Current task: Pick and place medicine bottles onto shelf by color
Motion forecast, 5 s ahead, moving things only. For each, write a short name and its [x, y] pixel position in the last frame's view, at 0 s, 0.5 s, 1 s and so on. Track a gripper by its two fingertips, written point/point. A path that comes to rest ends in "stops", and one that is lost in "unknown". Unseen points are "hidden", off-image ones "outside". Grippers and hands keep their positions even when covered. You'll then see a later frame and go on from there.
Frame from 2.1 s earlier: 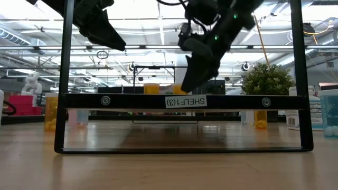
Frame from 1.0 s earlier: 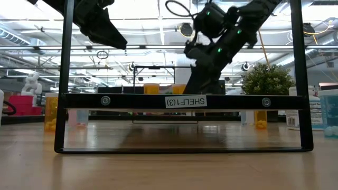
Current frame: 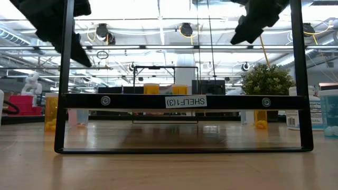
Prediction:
translucent white pill bottle: [78, 112] [78, 112] [78, 112] [79, 112] [84, 107] [106, 74] [130, 48] [143, 59] [156, 70] [151, 73] [152, 91]
robot's left gripper: [91, 67]/[89, 63] [80, 83]/[77, 82] [85, 100]/[85, 101] [89, 103]/[88, 104] [91, 101]/[90, 101] [115, 63]/[114, 61] [135, 28]/[133, 23] [148, 34]/[145, 30] [161, 61]/[157, 59] [158, 65]/[152, 64] [160, 79]/[154, 79]
robot's right gripper: [234, 40]/[232, 42] [235, 47]/[234, 49] [232, 45]/[231, 47] [233, 45]/[231, 47] [233, 45]/[231, 47] [233, 45]/[231, 47] [233, 45]/[231, 47] [231, 43]/[230, 45] stops

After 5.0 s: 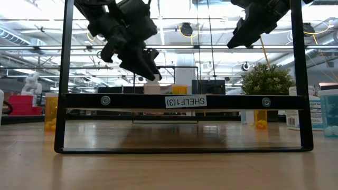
translucent white pill bottle: [249, 111] [249, 111] [249, 111] [249, 111] [249, 111] [248, 111] [243, 108] [225, 89] [208, 66] [198, 32] [197, 18]
robot's left gripper: [160, 79]/[154, 79] [160, 80]/[154, 80] [161, 77]/[154, 77] [153, 39]/[148, 36] [134, 57]/[131, 55] [130, 52]/[128, 50] [132, 49]/[130, 46] [141, 30]/[138, 25] [144, 10]/[139, 0] [168, 16]/outside [188, 27]/[190, 10]
robot's right gripper: [231, 43]/[229, 45] [230, 43]/[229, 45] [231, 43]/[229, 45] [234, 54]/[234, 56] [242, 79]/[247, 83] [242, 92]/[249, 97] [243, 104]/[247, 105] [233, 95]/[236, 97] [208, 56]/[208, 59] [203, 24]/[200, 26] [206, 8]/[201, 10]

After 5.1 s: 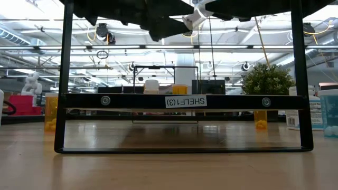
translucent white pill bottle: [197, 16] [196, 15] [198, 14] [197, 15] [190, 15] [179, 13] [176, 14] [175, 18] [175, 21] [176, 24] [182, 34]
robot's left gripper: [192, 27]/[193, 10] [194, 28]/[195, 18] [194, 27]/[195, 20] [193, 29]/[195, 24] [179, 23]/[184, 24] [171, 18]/[176, 22] [169, 18]/[174, 23] [168, 24]/[172, 29] [168, 25]/[172, 32] [166, 21]/[175, 32] [147, 2]/[155, 2]
robot's right gripper: [207, 6]/[202, 9] [207, 5]/[202, 6] [207, 5]/[202, 7] [205, 3]/[200, 14] outside/[200, 18] [198, 0]/[199, 20] [189, 10]/[192, 28] [184, 10]/[187, 26] [185, 15]/[186, 24] [184, 16]/[186, 23] [191, 24]/[191, 30]

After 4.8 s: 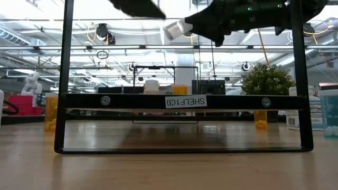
translucent white pill bottle: [178, 29] [184, 41] [179, 59] [177, 75] [180, 84] [182, 89] [184, 95] stops
robot's left gripper: [156, 11]/[166, 18] [137, 14]/[143, 9] [138, 24]/[143, 18] [137, 26]/[141, 21] [137, 25]/[142, 20] [137, 26]/[142, 20] [137, 26]/[142, 20] [137, 26]/[142, 21] [137, 26]/[142, 21] [137, 26]/[142, 21] [129, 23]/[129, 17]
robot's right gripper: [188, 21]/[188, 27] [193, 36]/[193, 41] [186, 48]/[185, 51] [182, 71]/[180, 72] [186, 76]/[184, 78] [187, 78]/[185, 79] [190, 83]/[188, 84] [189, 83]/[187, 84] [186, 81]/[185, 82] [185, 63]/[183, 66] [198, 33]/[195, 38]

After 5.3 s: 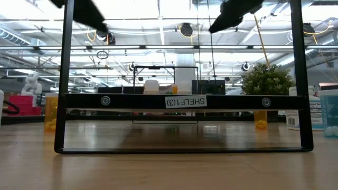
slim amber pill bottle: [52, 112] [52, 112] [52, 112] [52, 112] [52, 112] [51, 112] [52, 107] [79, 67] [113, 42] [133, 62] [146, 85]
robot's left gripper: [108, 31]/[105, 21] [78, 53]/[65, 43] [59, 95]/[45, 96] [65, 109]/[56, 112] [66, 106]/[59, 108] [65, 105]/[58, 105] [64, 104]/[59, 104] [88, 60]/[83, 57] [123, 31]/[120, 26] [145, 50]/[143, 48] [153, 77]/[152, 77]
robot's right gripper: [216, 24]/[212, 31] [228, 17]/[223, 25] stops

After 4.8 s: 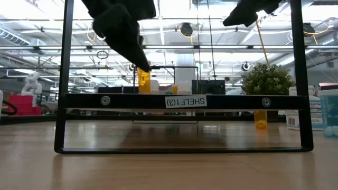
slim amber pill bottle: [144, 81] [149, 92] stops
slim amber pill bottle: [260, 112] [260, 112] [260, 112] [260, 112] [260, 112] [260, 112] [260, 112] [260, 112] [257, 110] [240, 90] [213, 52]
robot's left gripper: [150, 71]/[149, 71] [155, 82]/[154, 83] [155, 84]/[154, 85] [162, 77]/[161, 78] [155, 28]/[155, 24] [145, 40]/[145, 38] [148, 37]/[148, 33] [149, 36]/[149, 33] [149, 36]/[149, 33] [149, 36]/[149, 33] [151, 34]/[151, 30]
robot's right gripper: [230, 16]/[225, 23] [230, 16]/[225, 23] [230, 16]/[225, 23] [230, 16]/[225, 24] [239, 44]/[235, 51] [254, 77]/[249, 82] [258, 92]/[254, 94] [259, 100]/[254, 101] [256, 101]/[254, 102] [237, 77]/[235, 80] [214, 41]/[213, 46]

